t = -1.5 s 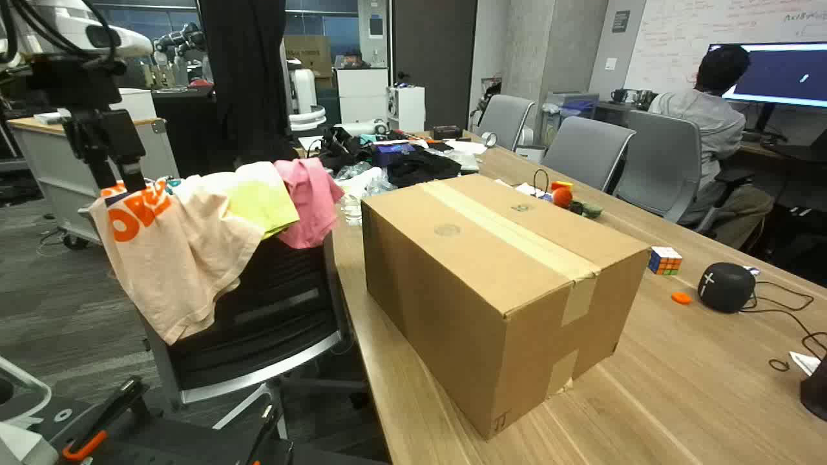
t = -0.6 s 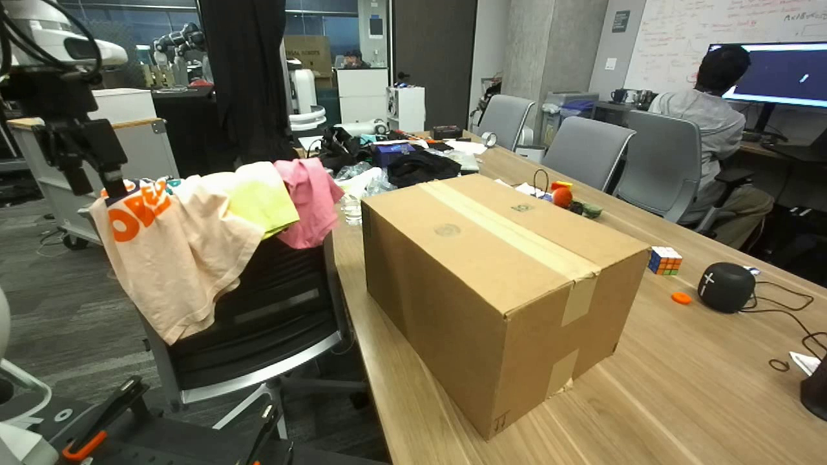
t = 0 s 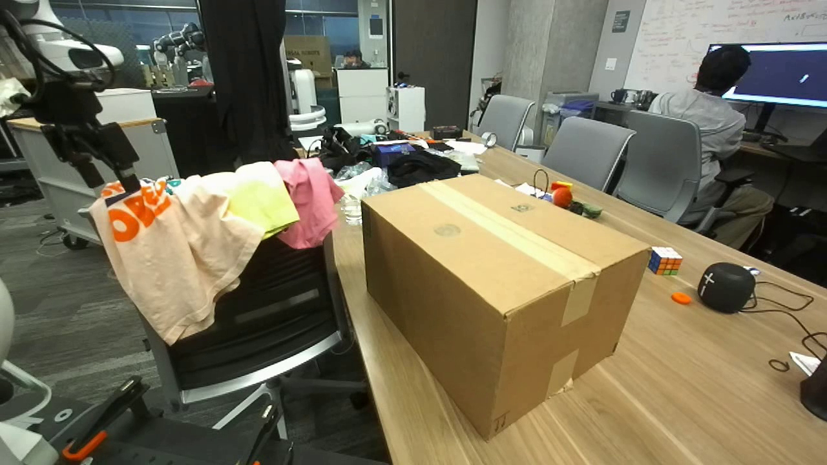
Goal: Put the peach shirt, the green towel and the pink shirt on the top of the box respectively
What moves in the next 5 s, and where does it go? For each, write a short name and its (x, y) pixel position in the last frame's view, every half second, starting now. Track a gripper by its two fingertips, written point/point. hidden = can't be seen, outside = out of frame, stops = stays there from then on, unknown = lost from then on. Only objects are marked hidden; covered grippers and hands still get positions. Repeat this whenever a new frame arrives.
peach printed shirt: (174, 243) (172, 243) (169, 244) (164, 241) (147, 194) (129, 128) (143, 88) (245, 77) (332, 64) (411, 54) (455, 64)
gripper: (134, 189)/(99, 185) (150, 190)/(118, 188) (156, 197)/(131, 195) (150, 185)/(142, 184) (138, 132)/(135, 132) (122, 55)/(119, 55) (134, 18)/(130, 18) (239, 3)/(237, 4) outside outside outside

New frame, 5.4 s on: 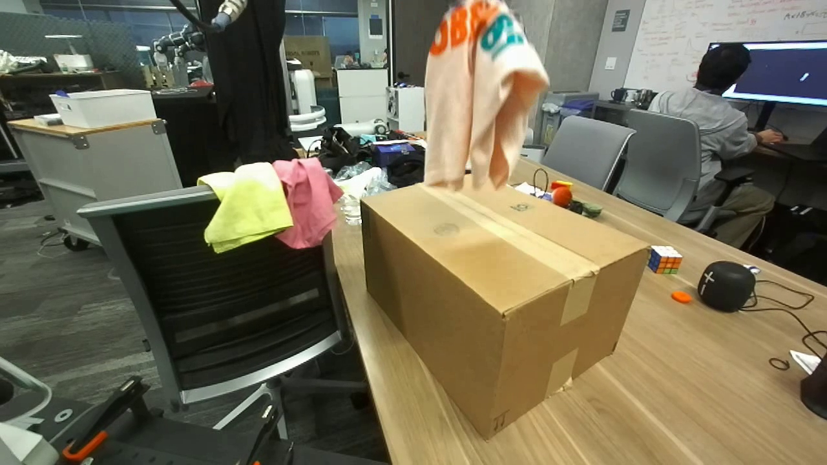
peach printed shirt: (481, 93) (481, 193) (481, 226) stops
green towel: (248, 205) (248, 205) (248, 205) (248, 205) (248, 205) (248, 205) (248, 205) (248, 205) (248, 205) (242, 199) (248, 168)
gripper: outside (416, 57)/(423, 55) (304, 105)/(309, 105) (266, 119)/(261, 120) (228, 149)/(209, 151) (204, 170)/(179, 175) (215, 162)/(188, 166) (248, 168)/(221, 171) (255, 176)/(232, 178) (250, 176)/(241, 176) (241, 138)/(238, 138)

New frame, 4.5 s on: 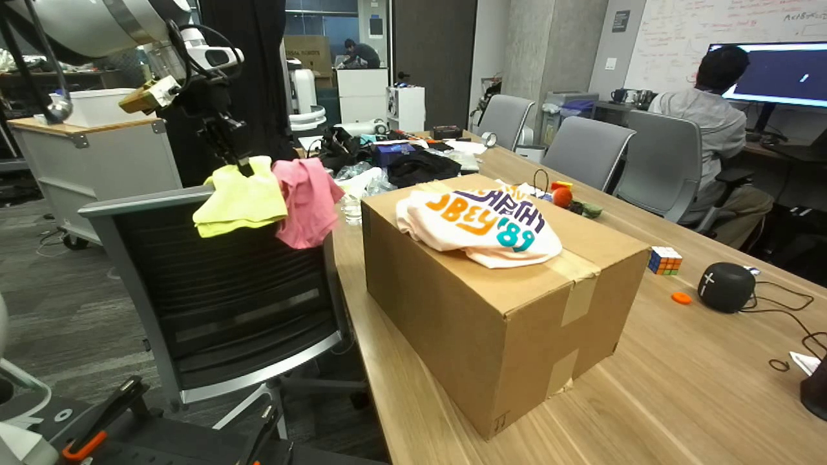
green towel: (242, 199) (249, 166) (255, 132) (275, 105) (343, 101) (399, 94) (459, 108) (461, 189) (455, 223) stops
gripper: (250, 175)/(242, 176) (240, 132)/(237, 132) (231, 74)/(227, 74) (283, 73)/(281, 73) (355, 66)/(354, 67) (401, 65)/(401, 64) (464, 41)/(465, 39) (450, 48)/(455, 50) (348, 100)/(351, 105) (289, 121)/(283, 124) (259, 140)/(243, 141)

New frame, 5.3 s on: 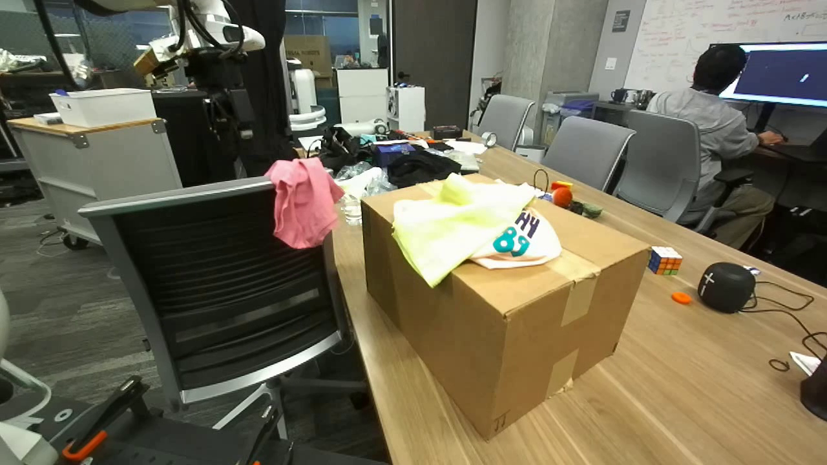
pink shirt: (304, 201) (304, 201) (304, 201) (304, 201) (304, 201) (302, 201) (305, 176) (289, 122) (312, 112) (379, 102) (425, 148)
gripper: (250, 152)/(232, 154) (257, 159)/(237, 161) (272, 165)/(251, 167) (282, 168)/(261, 170) (287, 173)/(271, 174) (283, 174)/(280, 174) (282, 150)/(281, 150) (271, 70)/(270, 70) (297, 59)/(296, 60) (369, 40)/(369, 40) (428, 32)/(428, 33)

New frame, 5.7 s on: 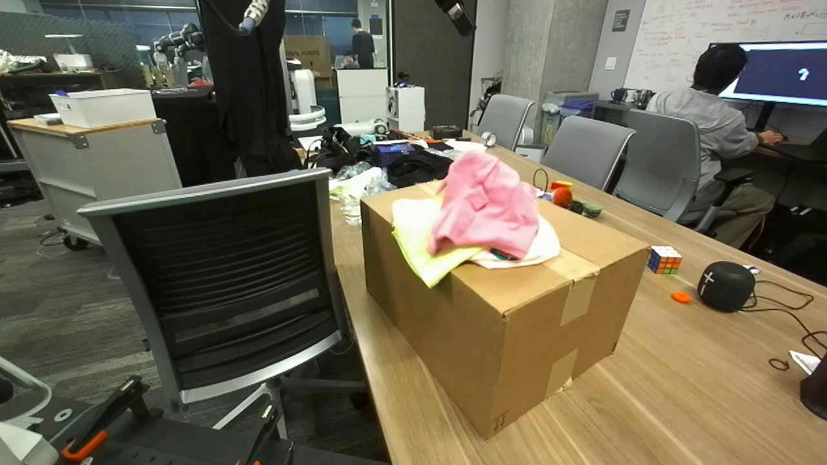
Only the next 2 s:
gripper: (470, 31)/(472, 32) (406, 60)/(409, 64) (323, 80)/(320, 87) (317, 83)/(293, 91) (322, 95)/(276, 100)

